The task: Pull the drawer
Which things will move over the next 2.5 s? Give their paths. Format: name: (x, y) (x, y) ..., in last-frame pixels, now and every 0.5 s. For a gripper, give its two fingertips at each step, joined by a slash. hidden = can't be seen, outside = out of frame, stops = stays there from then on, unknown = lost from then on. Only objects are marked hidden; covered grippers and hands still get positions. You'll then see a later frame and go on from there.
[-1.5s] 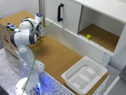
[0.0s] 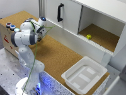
wooden drawer with black handle: (26, 36) (26, 36) (28, 38) (32, 40) (34, 41) (35, 41)
gripper: (38, 36)/(37, 34) (39, 36)/(38, 34) (43, 38)/(42, 37) (46, 40)/(44, 38) (47, 41)/(46, 39) (49, 41)/(47, 40)

